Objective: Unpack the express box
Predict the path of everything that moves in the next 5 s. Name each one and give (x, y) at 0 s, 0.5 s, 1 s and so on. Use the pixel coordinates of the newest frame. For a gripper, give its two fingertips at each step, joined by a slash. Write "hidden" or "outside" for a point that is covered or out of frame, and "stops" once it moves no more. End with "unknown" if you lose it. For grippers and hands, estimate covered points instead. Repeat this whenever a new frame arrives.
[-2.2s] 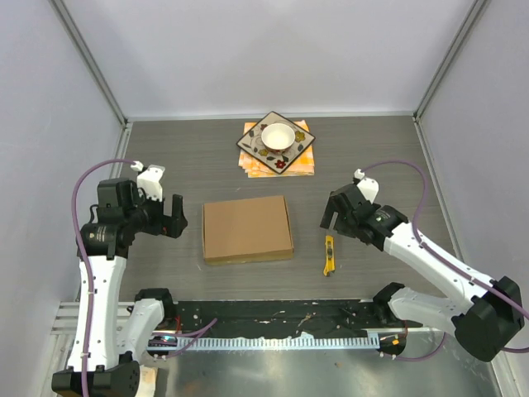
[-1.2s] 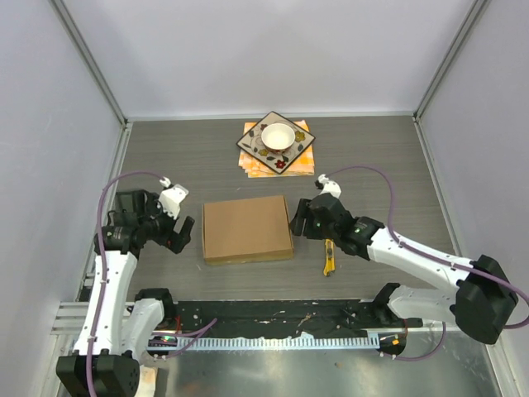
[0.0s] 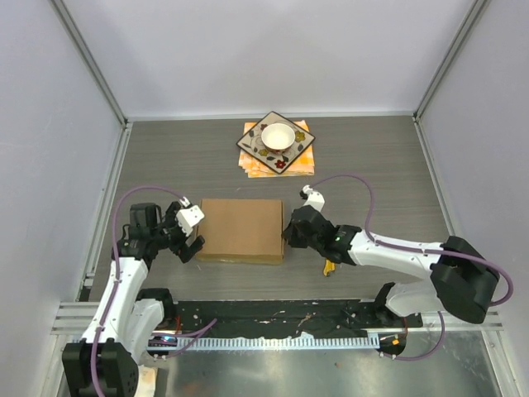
brown cardboard box: (241, 232) (249, 243) (251, 246) (251, 246) (254, 247) (258, 243) (272, 243) (297, 252) (303, 246) stops
yellow utility knife: (329, 254) (329, 254) (329, 254) (329, 254) (329, 254) (329, 254) (330, 254) (334, 254) (340, 253) stops
robot's left gripper: (186, 223)/(202, 246) (191, 218)/(204, 245) (211, 239)/(214, 271) (221, 256)/(218, 285) (232, 251)/(228, 277) (235, 243)/(233, 266) (242, 209)/(245, 231) (223, 169)/(223, 169) (247, 205)/(252, 225) (259, 227)/(260, 248) (287, 259)/(280, 283)
robot's right gripper: (284, 235)/(284, 235) (289, 243)/(301, 244) (261, 189)/(264, 189) (254, 213)/(254, 213) (249, 218)/(249, 218) (247, 211)/(247, 211) (244, 199)/(244, 199) (245, 249)/(246, 249) (292, 175)/(308, 176) (313, 205)/(328, 203) (315, 212)/(329, 210)

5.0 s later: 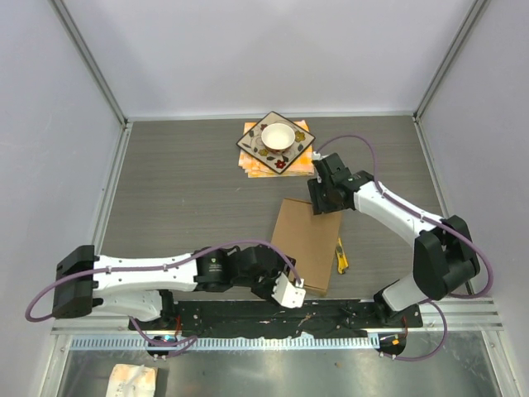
brown cardboard box: (303, 246) (303, 246) (303, 245) (303, 244) (296, 236) (273, 232) (260, 233) (258, 233) (258, 233) (256, 227) (245, 228)
yellow utility knife: (340, 253) (340, 252) (340, 251) (340, 250) (329, 254) (288, 266) (264, 271) (260, 272) (260, 272) (252, 266) (248, 264)
robot's left gripper: (286, 259)/(279, 283) (290, 249)/(283, 272) (250, 223)/(247, 244) (277, 256)/(268, 283) (260, 229)/(255, 254) (218, 211)/(223, 236) (201, 196)/(217, 219) (201, 209)/(217, 232) (201, 215)/(217, 238) (201, 217)/(217, 240) (202, 200)/(217, 230)
robot's right gripper: (315, 212)/(329, 209) (315, 211)/(325, 209) (315, 205)/(327, 205) (335, 198)/(344, 200) (338, 205)/(341, 205) (318, 224)/(319, 224) (306, 241)/(315, 240) (302, 234)/(307, 235) (302, 240)/(306, 240) (295, 240)/(295, 240) (285, 225)/(285, 225)

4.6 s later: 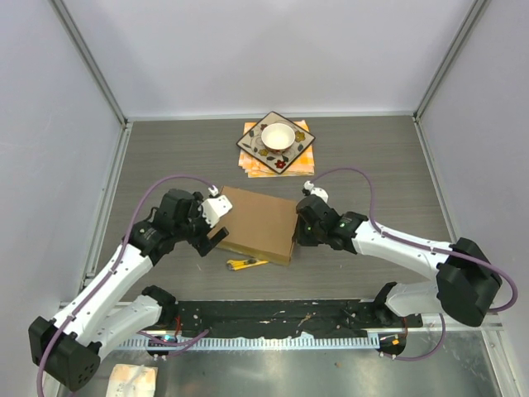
brown cardboard box: (255, 225) (240, 230) (237, 231) (237, 231) (237, 231) (239, 228) (242, 224) (244, 218) (244, 219) stops
yellow utility knife: (249, 263) (247, 264) (246, 264) (246, 264) (246, 264) (248, 262) (253, 257) (258, 255) (256, 259) (251, 264) (250, 265)
robot's left gripper: (201, 217)/(218, 241) (201, 200)/(214, 233) (207, 222)/(210, 255) (212, 233)/(209, 262) (219, 242)/(211, 267) (226, 229)/(221, 250) (230, 223)/(227, 245) (231, 217)/(232, 241) (223, 179)/(231, 199) (218, 176)/(227, 195) (216, 166)/(226, 189)
robot's right gripper: (294, 240)/(295, 240) (281, 224)/(281, 224) (281, 224)/(282, 224) (275, 187)/(282, 188) (257, 189)/(260, 189) (250, 194)/(251, 194) (248, 193)/(248, 193) (245, 191)/(246, 191) (235, 212)/(235, 212) (237, 219)/(239, 219) (254, 189)/(262, 189)

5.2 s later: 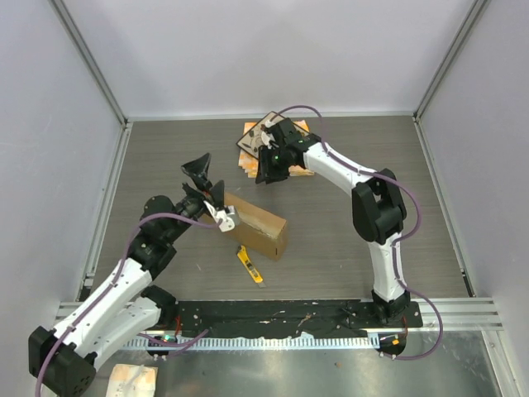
yellow utility knife: (250, 265) (250, 265) (250, 265) (250, 265) (250, 265) (250, 265) (250, 265) (250, 265) (250, 265) (250, 265) (248, 254)
robot's left gripper: (210, 156)/(223, 181) (194, 176)/(214, 206) (188, 191)/(210, 218) (188, 181)/(211, 206) (196, 186)/(216, 211) (195, 184)/(216, 210) (194, 184)/(215, 210) (192, 186)/(213, 212) (191, 188)/(213, 214) (187, 193)/(210, 220) (184, 200)/(207, 228)
robot's right gripper: (257, 183)/(266, 182) (286, 173)/(291, 172) (252, 288)/(255, 283) (261, 277)/(267, 272) (266, 265)/(271, 261) (274, 254)/(281, 250) (279, 243)/(285, 240) (283, 234)/(291, 230) (273, 260)/(285, 252) (250, 270)/(261, 261) (243, 273)/(254, 265)

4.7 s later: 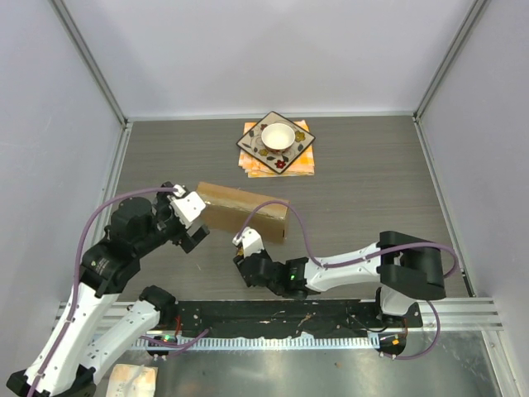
yellow utility knife: (249, 265) (248, 243) (246, 222) (245, 204) (241, 199) (237, 195) (226, 197) (225, 196) (230, 206) (234, 220) (236, 228)
robot's left gripper: (185, 198)/(208, 226) (182, 202)/(205, 231) (177, 201)/(201, 231) (189, 194)/(212, 226) (207, 197)/(225, 227) (218, 207)/(230, 236) (226, 215)/(234, 240) (228, 222)/(229, 225) (224, 220)/(225, 221) (231, 246)/(231, 247) (231, 251)/(230, 252)
robot's right gripper: (242, 269)/(253, 260) (244, 272)/(252, 265) (236, 273)/(242, 268) (248, 205)/(256, 203) (231, 209)/(240, 207) (233, 202)/(242, 200) (220, 204)/(229, 203) (218, 203)/(227, 202) (237, 219)/(254, 204) (238, 240)/(249, 208) (226, 256)/(233, 228)

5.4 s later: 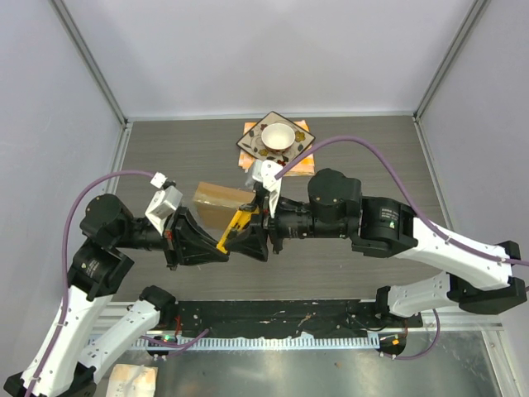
yellow utility knife: (236, 230) (235, 230) (235, 229) (246, 224) (276, 200) (282, 199) (295, 198) (301, 202) (303, 204) (300, 207) (298, 208)
robot's left gripper: (230, 252)/(229, 253) (230, 252)/(229, 253) (230, 249)/(230, 250) (231, 239)/(228, 260) (208, 196)/(224, 232) (220, 193)/(227, 226) (231, 190)/(229, 223) (233, 190)/(228, 223) (235, 190)/(230, 220) (233, 186)/(228, 216) (232, 198)/(226, 222)
robot's right gripper: (226, 245)/(231, 225) (221, 237)/(224, 223) (218, 236)/(219, 230) (229, 235)/(230, 229) (262, 202)/(265, 197) (269, 199)/(273, 195) (283, 197)/(287, 193) (289, 202)/(293, 197) (291, 205)/(295, 201) (288, 209)/(292, 204) (286, 209)/(289, 204)

